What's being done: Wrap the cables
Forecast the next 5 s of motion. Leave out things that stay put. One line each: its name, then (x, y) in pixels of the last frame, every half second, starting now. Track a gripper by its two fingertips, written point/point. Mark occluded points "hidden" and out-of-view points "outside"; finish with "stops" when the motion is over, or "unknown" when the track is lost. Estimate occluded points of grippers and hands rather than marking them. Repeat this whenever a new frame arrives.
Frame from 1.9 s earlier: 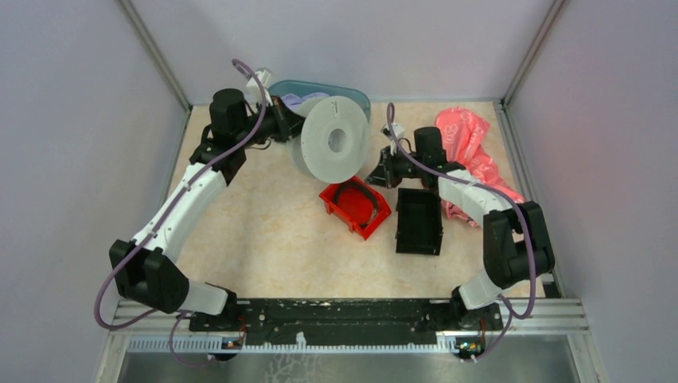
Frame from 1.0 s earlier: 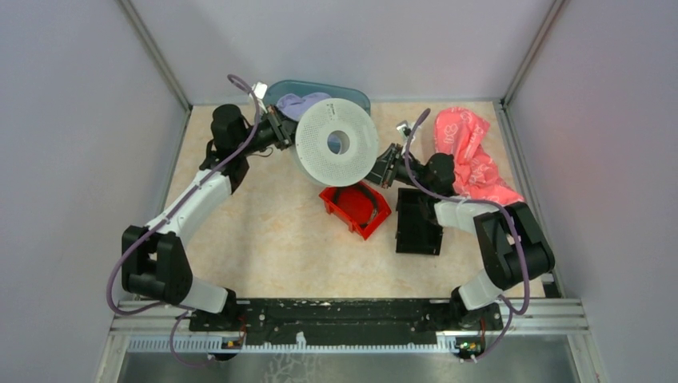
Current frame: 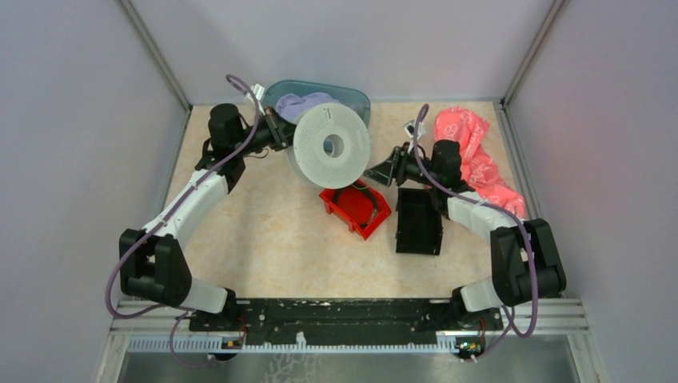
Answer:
thin green wire: (354, 172) (353, 155) (356, 155) (358, 154) (359, 155) (357, 156) (353, 157) hidden hidden hidden hidden
robot's right gripper: (365, 171)/(372, 168) (372, 154)/(383, 153) (374, 148)/(385, 146) (380, 155)/(388, 149) (379, 165)/(383, 162) (376, 162)/(376, 162) (362, 169)/(362, 169) (358, 164)/(358, 164) (351, 161)/(351, 161) (355, 160)/(356, 160) (369, 156)/(372, 155)

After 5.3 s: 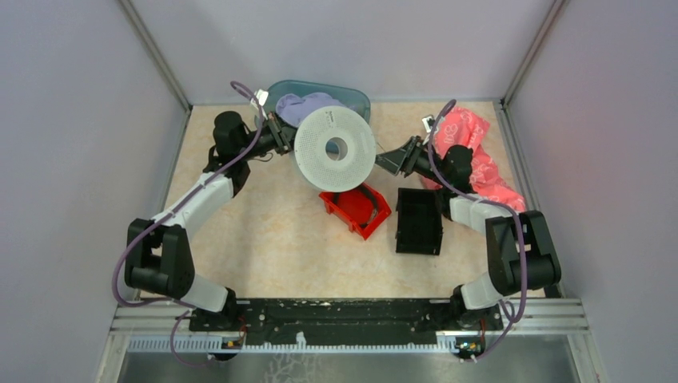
thin green wire: (363, 144) (363, 144) (361, 150) (349, 157) (338, 160) (335, 158) hidden hidden hidden hidden hidden
robot's right gripper: (373, 156)/(378, 155) (381, 153)/(383, 153) (381, 158)/(381, 158) (353, 177)/(353, 177) (342, 173)/(342, 173) (332, 166)/(332, 166) (338, 157)/(338, 157) (342, 159)/(342, 158) (339, 165)/(339, 165) stops

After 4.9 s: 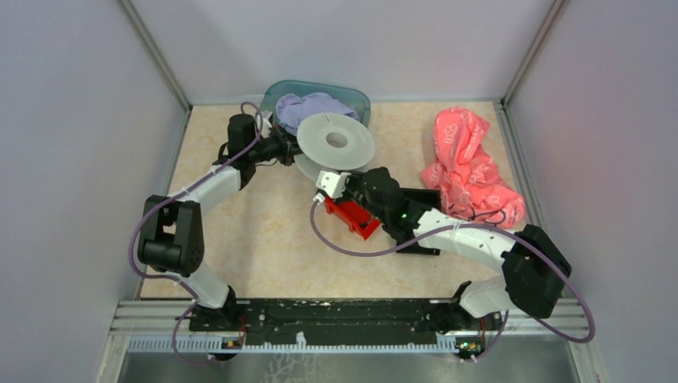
white cable spool: (334, 148) (334, 150) (334, 152) (333, 153) (331, 152) (327, 149) (323, 146) (323, 151) (327, 164) (322, 168) (321, 181)
thin green wire: hidden hidden hidden hidden hidden (337, 166) (340, 165) (340, 157) (340, 151) (342, 153) (352, 160)
robot's left gripper: (319, 147)/(319, 147) (318, 149)/(318, 149) (318, 151)/(318, 151) (318, 152)/(318, 152) (314, 151)/(314, 151) (311, 145)/(311, 145) (307, 143)/(307, 143) (303, 134)/(303, 134) (319, 148)/(319, 148) (318, 147)/(318, 147) (322, 159)/(322, 159)
robot's right gripper: (341, 168)/(342, 168) (340, 173)/(340, 173) (339, 176)/(339, 176) (340, 178)/(341, 174) (340, 181)/(343, 172) (351, 183)/(357, 168) (365, 176)/(374, 159) (365, 148)/(380, 132) (355, 130)/(371, 119) (358, 126)/(372, 116) (354, 128)/(366, 117)

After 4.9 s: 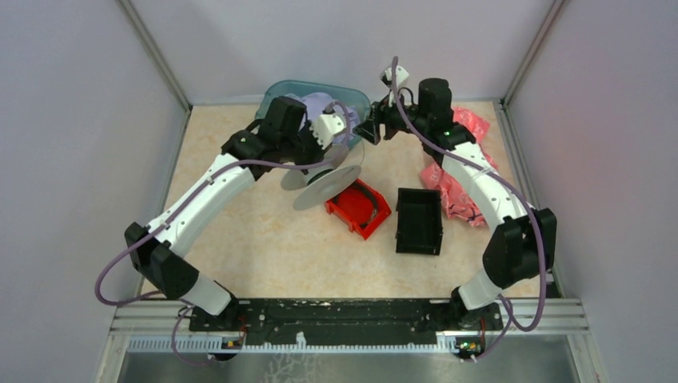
white cable spool: (322, 179) (319, 186) (321, 194) (321, 193) (323, 186) (325, 180) (327, 164) (329, 138) (317, 146) (316, 151) (326, 151)
thin green wire: (347, 160) (362, 163) (367, 172) (367, 173) (362, 175) (356, 178) (360, 166) (357, 151) (331, 166) hidden hidden
robot's left gripper: (322, 158)/(322, 158) (323, 169)/(323, 169) (326, 176)/(326, 176) (326, 177)/(326, 177) (325, 175)/(325, 175) (326, 164)/(326, 164) (320, 142)/(320, 142) (313, 121)/(313, 121) (297, 137)/(297, 137) (298, 141)/(298, 141) (308, 140)/(308, 140)
robot's right gripper: (354, 129)/(366, 117) (370, 136)/(375, 125) (377, 145)/(382, 134) (370, 157)/(378, 148) (366, 172)/(372, 165) (373, 188)/(374, 187) (375, 186)/(375, 186) (372, 167)/(372, 167) (337, 185)/(337, 185) (325, 180)/(325, 180) (320, 178)/(320, 178)

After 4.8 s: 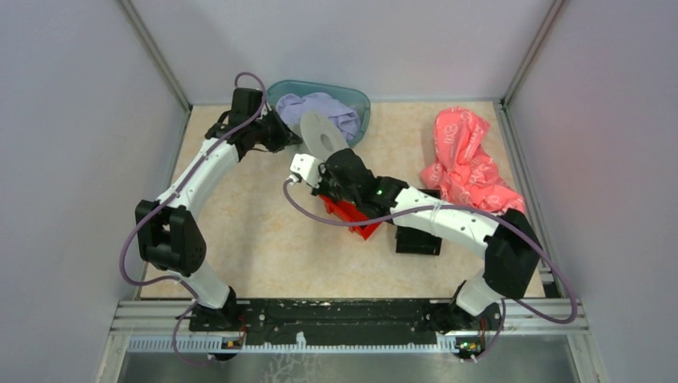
white cable spool: (321, 150) (332, 152) (336, 149) (333, 143) (326, 138) (318, 140) (309, 155) (300, 165) (304, 167) (308, 168) (313, 168)
robot's left gripper: (301, 140)/(301, 140) (315, 146)/(315, 146) (319, 147)/(319, 147) (317, 147)/(317, 147) (310, 144)/(310, 144) (298, 137)/(298, 137) (290, 152)/(290, 152) (283, 154)/(283, 154) (289, 156)/(289, 156) (294, 157)/(294, 157) (297, 159)/(297, 159)
robot's right gripper: (322, 178)/(322, 178) (323, 174)/(323, 174) (335, 166)/(335, 166) (341, 170)/(344, 159) (340, 183)/(345, 165) (355, 176)/(369, 150) (374, 156)/(395, 138) (356, 149)/(374, 136) (358, 145)/(371, 137) (367, 149)/(384, 134) (374, 161)/(383, 143)

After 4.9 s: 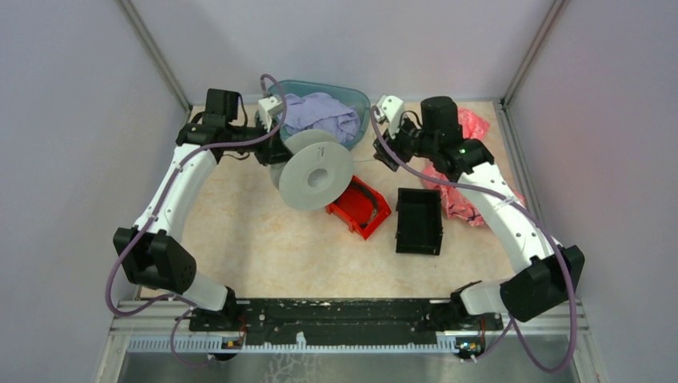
white cable spool: (311, 169) (322, 162) (332, 154) (333, 143) (333, 135) (337, 138) stops
robot's left gripper: (296, 158)/(296, 158) (302, 152)/(302, 152) (311, 150)/(311, 150) (313, 144)/(313, 144) (314, 133)/(314, 133) (316, 136)/(316, 136) (323, 139)/(323, 139) (325, 140)/(325, 140) (324, 140)/(324, 140) stops
robot's right gripper: (375, 154)/(386, 137) (373, 175)/(375, 172) (366, 161)/(366, 161) (360, 156)/(360, 156) (360, 160)/(360, 160) (356, 155)/(356, 155) (354, 154)/(354, 154) (358, 154)/(358, 155) (361, 154)/(362, 154) stops

